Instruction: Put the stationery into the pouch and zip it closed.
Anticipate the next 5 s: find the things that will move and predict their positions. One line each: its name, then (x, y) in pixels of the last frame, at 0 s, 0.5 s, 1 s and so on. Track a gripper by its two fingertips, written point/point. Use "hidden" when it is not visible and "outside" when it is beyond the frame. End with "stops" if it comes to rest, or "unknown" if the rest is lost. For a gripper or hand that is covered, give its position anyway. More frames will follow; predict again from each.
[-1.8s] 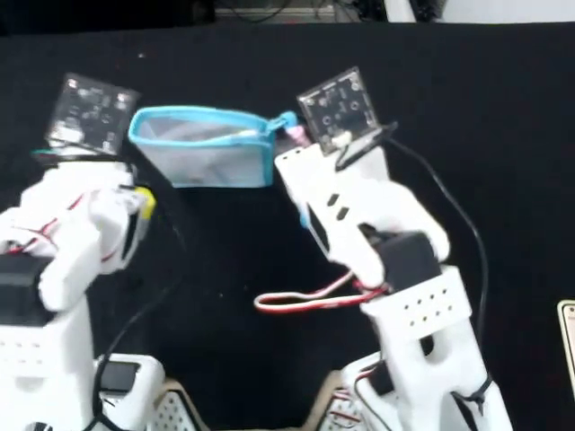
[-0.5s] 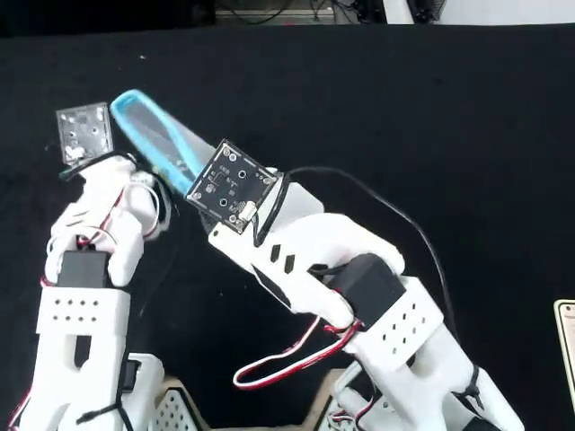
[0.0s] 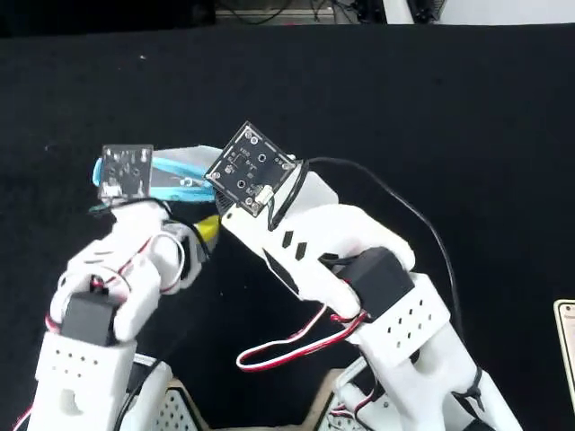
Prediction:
translucent pouch with blue zipper: (171, 175) (171, 176) (178, 162) (187, 144) (184, 145) (180, 150) (181, 148) (190, 144) (199, 140) (205, 137) (204, 140)
left gripper: (166, 208)/(221, 215) (155, 202)/(204, 201) (144, 182)/(190, 177) (135, 162)/(179, 157) (136, 181)/(187, 181) (158, 200)/(205, 204) (161, 190)/(202, 198) (153, 187)/(197, 193) (145, 183)/(191, 187) (143, 183)/(192, 187) (167, 200)/(215, 211)
right gripper: (214, 182)/(225, 172) (214, 182)/(225, 172) (207, 184)/(218, 174) (197, 187)/(209, 176) (198, 184)/(210, 173) (199, 177)/(211, 167) (200, 177)/(211, 167) (200, 176)/(212, 166) (201, 175)/(212, 165) (202, 172)/(213, 162) (203, 162)/(216, 151)

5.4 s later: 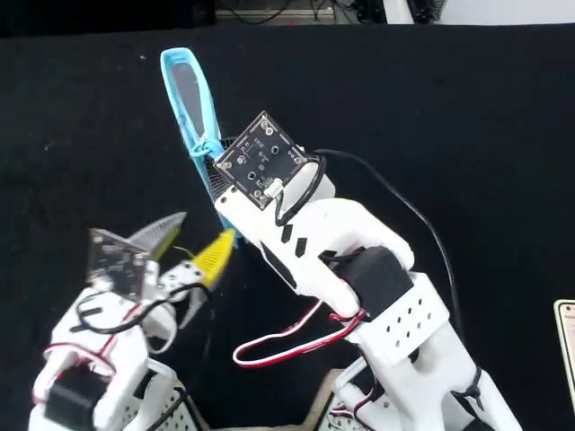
translucent pouch with blue zipper: (202, 142) (202, 142) (202, 142) (203, 143) (205, 145) (207, 146) (226, 162) stops
left gripper: (186, 213)/(234, 230) (193, 190)/(235, 213) (185, 176)/(225, 199) (191, 171)/(228, 196) (191, 163)/(226, 187) (182, 169)/(199, 171) (203, 196)/(217, 203) (203, 195)/(217, 205) (203, 195)/(217, 207) (201, 197)/(215, 208) (202, 200)/(217, 210)
right gripper: (205, 154)/(218, 142) (205, 154)/(218, 142) (205, 154)/(218, 142) (208, 157)/(221, 145) (217, 163)/(228, 152) (217, 164)/(227, 154) (235, 189)/(246, 174) (248, 216)/(259, 204) (260, 244)/(272, 233) (261, 245)/(275, 232) (262, 246)/(279, 229)

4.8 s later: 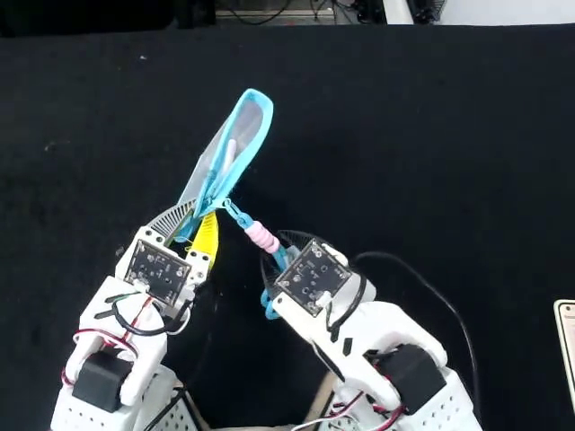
translucent pouch with blue zipper: (224, 163) (227, 166) (230, 168) (228, 173) (226, 178) (226, 180) (229, 182) (240, 187) (240, 187) (241, 186) (238, 190)
left gripper: (200, 198)/(215, 208) (205, 202)/(220, 212) (209, 207)/(225, 216) (212, 211)/(225, 223) (215, 215)/(225, 230) (219, 218)/(227, 234) (224, 221)/(233, 237) (232, 224)/(241, 242) (232, 224)/(243, 241) (233, 223)/(243, 235) (229, 230)/(240, 244)
right gripper: (261, 246)/(277, 231) (263, 245)/(281, 227) (264, 244)/(286, 223) (255, 253)/(282, 222) (245, 262)/(279, 220) (242, 266)/(275, 219) (242, 267)/(273, 221) (246, 268)/(277, 233) (252, 244)/(272, 230) (287, 223)/(302, 206) (323, 189)/(335, 181)

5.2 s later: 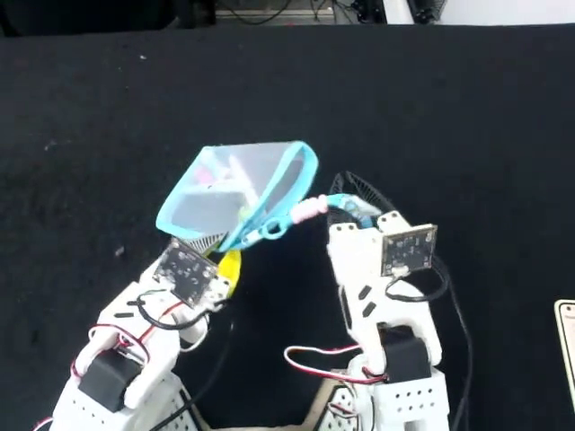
translucent pouch with blue zipper: (236, 192) (223, 181) (220, 179) (223, 183) (225, 185) stops
left gripper: (228, 233)/(238, 247) (212, 220)/(223, 232) (209, 218)/(219, 230) (215, 223)/(224, 236) (219, 225)/(228, 238) (222, 225)/(230, 239) (224, 225)/(232, 240) (226, 225)/(234, 239) stops
right gripper: (337, 176)/(348, 171) (300, 225)/(314, 205) (273, 247)/(294, 216) (254, 251)/(284, 212) (244, 252)/(278, 211) (240, 252)/(275, 213) (236, 251)/(272, 215) (245, 240)/(270, 218) (258, 226)/(280, 209) (264, 222)/(277, 212) (282, 209)/(291, 201)

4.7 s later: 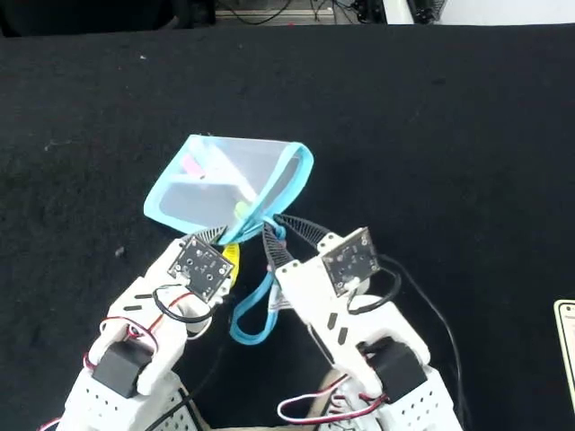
translucent pouch with blue zipper: (228, 186) (229, 187) (230, 189) (232, 192) (232, 202) (231, 209) (230, 210) (229, 208) (197, 169) (110, 144) (97, 144)
left gripper: (227, 226)/(236, 241) (228, 228)/(238, 243) (229, 229)/(239, 245) (227, 233)/(237, 248) (222, 241)/(230, 257) (218, 246)/(226, 262) (217, 247)/(225, 263) (217, 246)/(224, 261) (184, 208)/(196, 218) (99, 186)/(114, 185) (93, 168)/(108, 168)
right gripper: (265, 221)/(274, 215) (292, 201)/(303, 193) (316, 184)/(328, 174) (327, 178)/(340, 168) (338, 174)/(353, 164) (341, 172)/(357, 163) (340, 179)/(364, 169) (334, 199)/(377, 184) (337, 197)/(378, 186) (334, 193)/(342, 192) (333, 196)/(341, 195)

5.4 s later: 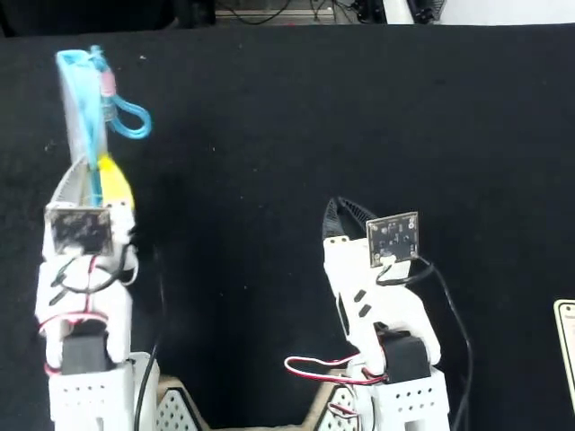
translucent pouch with blue zipper: (87, 144) (160, 160) (203, 196) (203, 196) (206, 194) (218, 184) (227, 179) stops
left gripper: (88, 154)/(103, 154) (196, 144)/(214, 140) (220, 162)/(254, 163) (106, 203)/(137, 212) (100, 224)/(125, 229) (112, 204)/(131, 204) (104, 208)/(123, 208) (96, 252)/(112, 252) (104, 266)/(119, 265) (108, 278)/(123, 277) (111, 292)/(125, 291)
right gripper: (332, 198)/(340, 198) (332, 198)/(340, 198) (332, 198)/(340, 198) (331, 201)/(338, 199) (331, 201)/(338, 199) (331, 201)/(338, 200) (332, 203)/(340, 201) (341, 210)/(349, 207) (342, 245)/(351, 243) (343, 267)/(352, 264) (345, 283)/(355, 280)

